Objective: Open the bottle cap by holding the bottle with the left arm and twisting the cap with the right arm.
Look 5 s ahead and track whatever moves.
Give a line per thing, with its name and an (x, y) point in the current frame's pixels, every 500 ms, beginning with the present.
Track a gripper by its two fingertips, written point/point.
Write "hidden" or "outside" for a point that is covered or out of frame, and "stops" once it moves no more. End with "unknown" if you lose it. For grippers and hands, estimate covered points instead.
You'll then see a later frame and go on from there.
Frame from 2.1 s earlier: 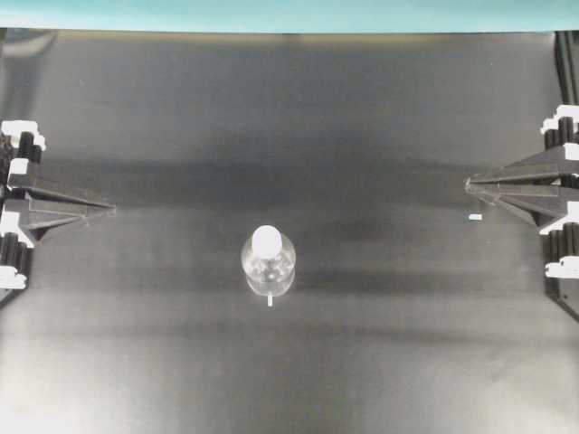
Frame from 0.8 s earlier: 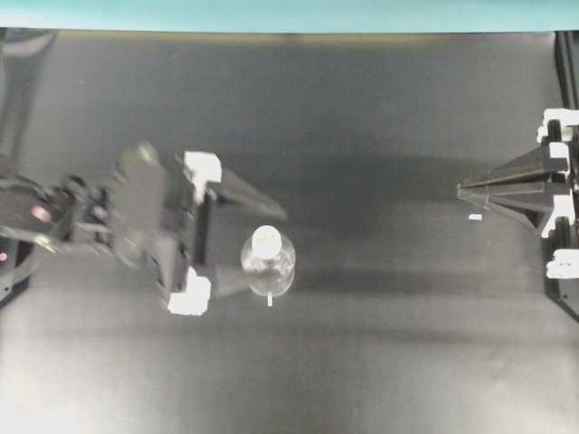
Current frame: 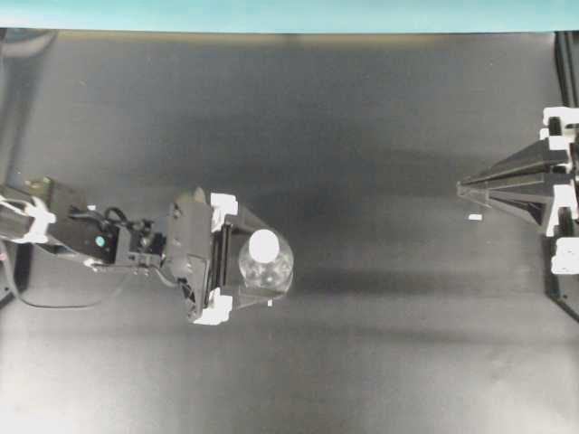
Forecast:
robot's left gripper: (300, 232)/(296, 293) (296, 245)/(292, 297) (294, 249)/(291, 297) stops
robot's right gripper: (468, 193)/(468, 184) (453, 204)/(453, 196) (406, 254)/(408, 232) (298, 275)/(330, 221) (240, 267)/(287, 224) (244, 271)/(287, 232) (255, 264)/(277, 238) (271, 266)/(268, 232) (279, 265)/(264, 233) (287, 272)/(268, 229) (276, 274)/(284, 211)

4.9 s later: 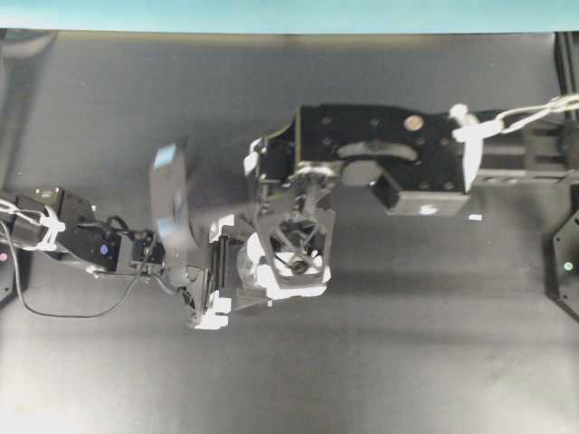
robot's right gripper: (286, 277)/(275, 215) (235, 238)/(283, 194) (239, 266)/(288, 224) (245, 265)/(287, 231) (258, 263)/(277, 235) (268, 267)/(268, 233) (272, 269)/(258, 237) (274, 269)/(261, 237) (280, 282)/(260, 226) (264, 275)/(259, 212) (263, 266)/(272, 202)

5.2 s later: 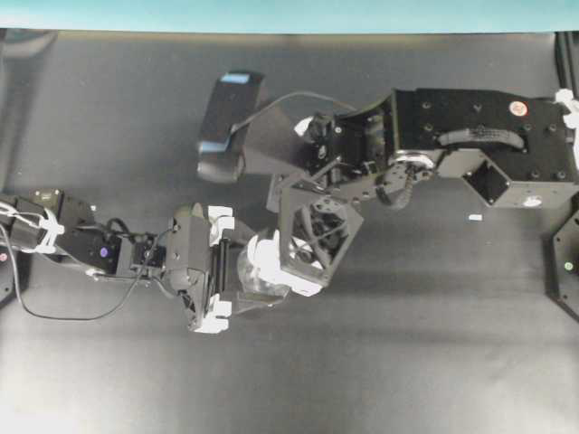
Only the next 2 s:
robot's right gripper: (264, 264)/(278, 203) (255, 237)/(306, 207) (239, 270)/(290, 237) (253, 265)/(280, 245) (271, 271)/(278, 239)

